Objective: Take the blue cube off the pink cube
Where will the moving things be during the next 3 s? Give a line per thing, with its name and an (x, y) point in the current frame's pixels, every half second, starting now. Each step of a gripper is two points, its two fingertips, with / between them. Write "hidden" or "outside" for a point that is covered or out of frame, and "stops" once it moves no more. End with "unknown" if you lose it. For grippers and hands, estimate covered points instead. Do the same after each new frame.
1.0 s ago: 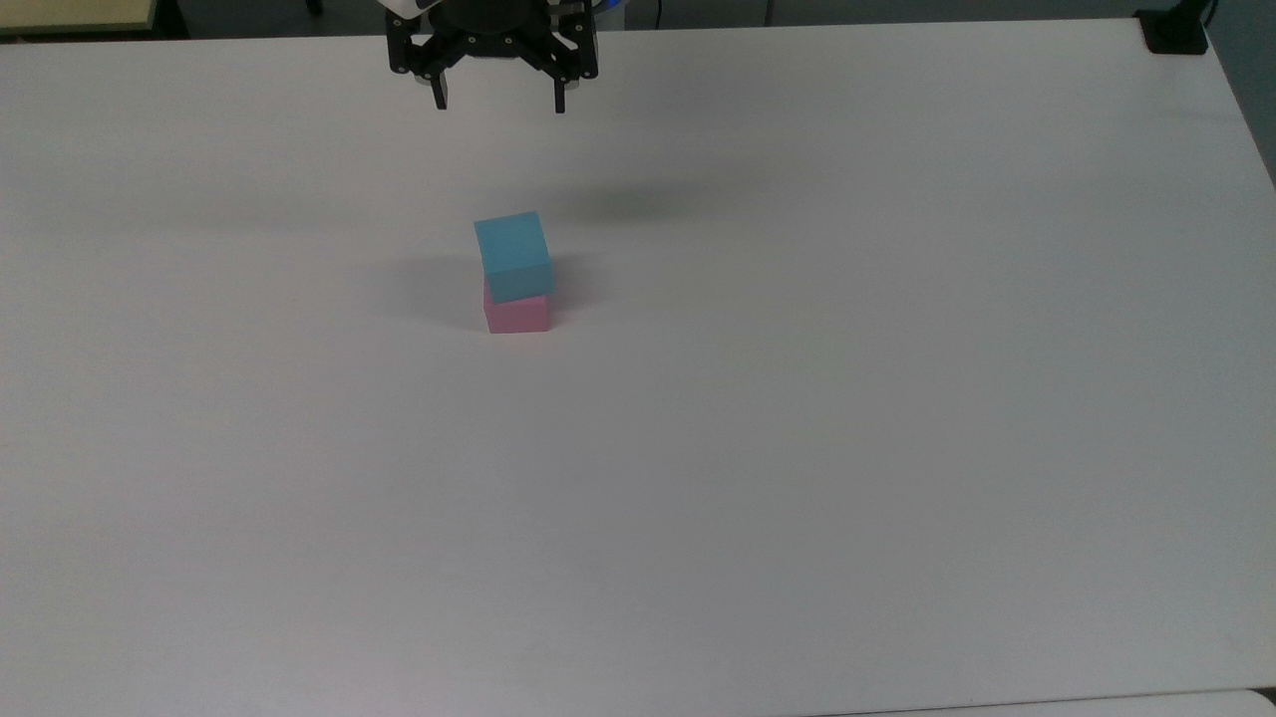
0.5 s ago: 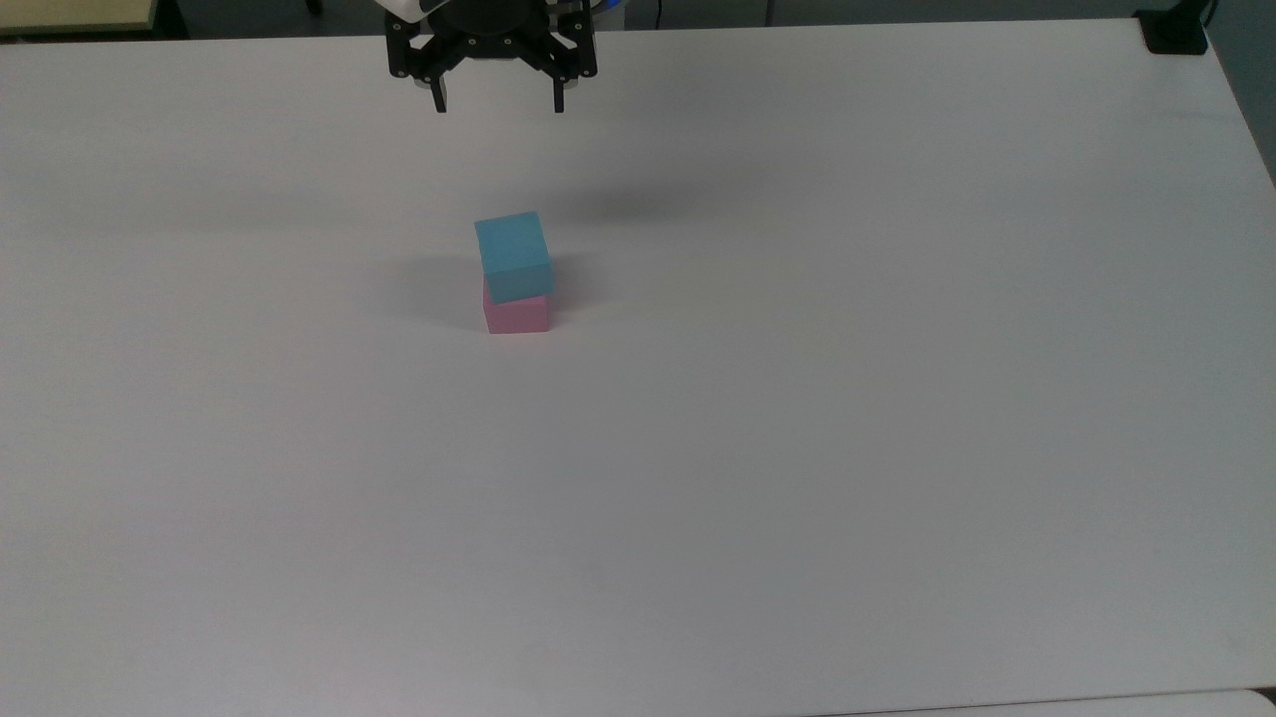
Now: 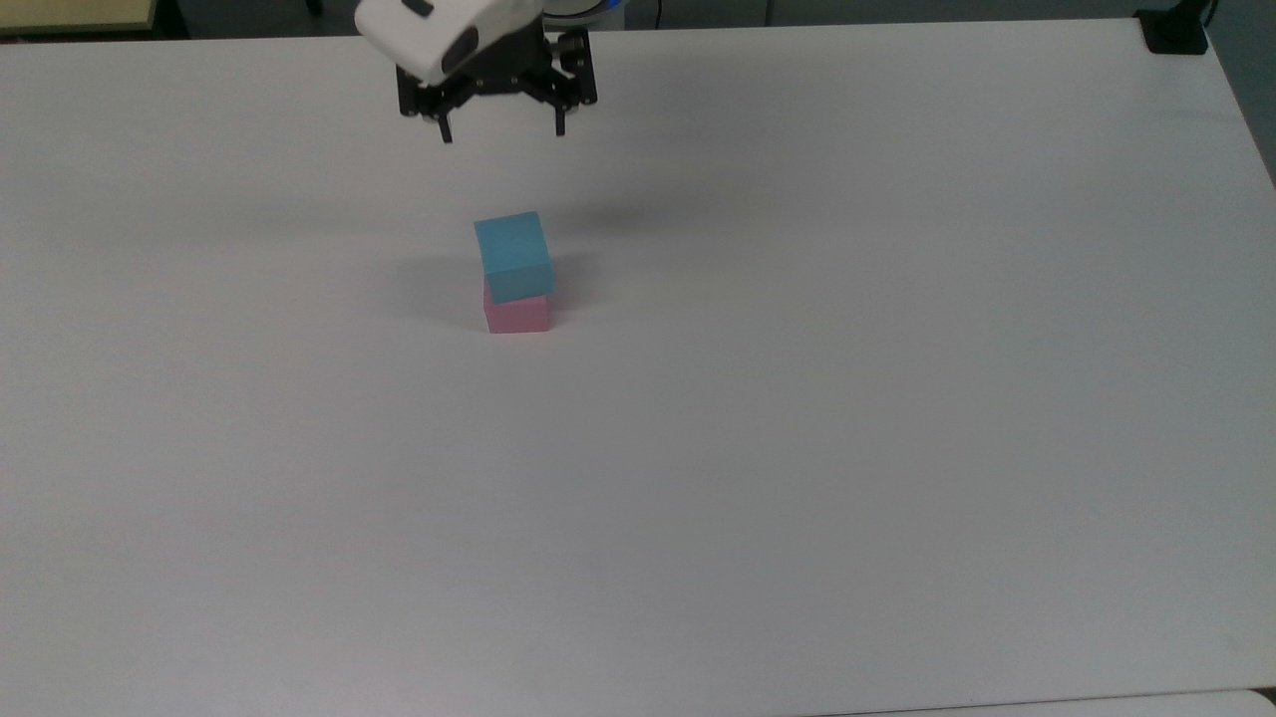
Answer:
blue cube: (514, 257) (514, 257) (518, 257) (515, 185) (523, 129) (532, 163) (526, 163)
gripper: (453, 131)/(553, 127) (454, 213)/(545, 208) (474, 243)/(552, 238) (484, 178)/(541, 177) (499, 116)/(550, 113) (503, 151)/(559, 155) (484, 125)/(569, 130)

